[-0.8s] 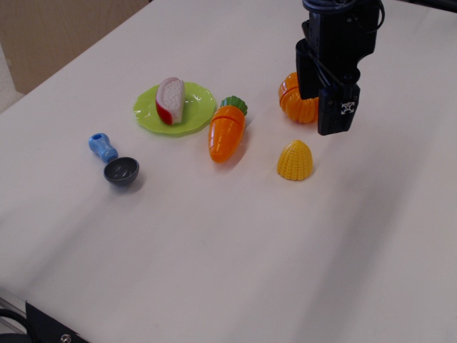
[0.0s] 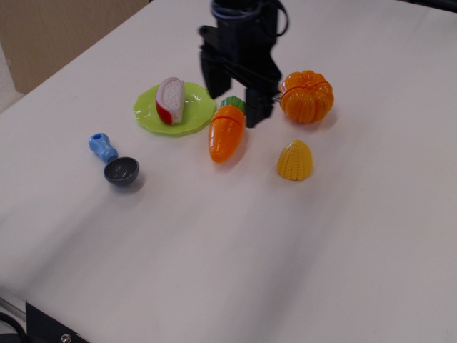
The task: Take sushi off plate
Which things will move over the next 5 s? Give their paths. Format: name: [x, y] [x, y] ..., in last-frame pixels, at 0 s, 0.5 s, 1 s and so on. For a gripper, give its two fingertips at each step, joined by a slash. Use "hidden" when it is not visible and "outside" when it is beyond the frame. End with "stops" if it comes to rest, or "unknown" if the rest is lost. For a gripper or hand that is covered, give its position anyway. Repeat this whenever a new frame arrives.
red and white toy sushi: [170, 101] [170, 101] [170, 101] [170, 101] [169, 101] [166, 106] [165, 84] [201, 125] [247, 184] [276, 221] [280, 224]
black robot gripper: [218, 96]/[257, 125] [158, 89]/[206, 104] [131, 90]/[177, 101] [137, 95]/[182, 105] [145, 103]/[184, 111] [150, 111]/[182, 118] [151, 86]/[181, 98] [188, 125]/[220, 142] [235, 180]/[265, 203] [257, 210]/[289, 244] [253, 194]/[291, 236]

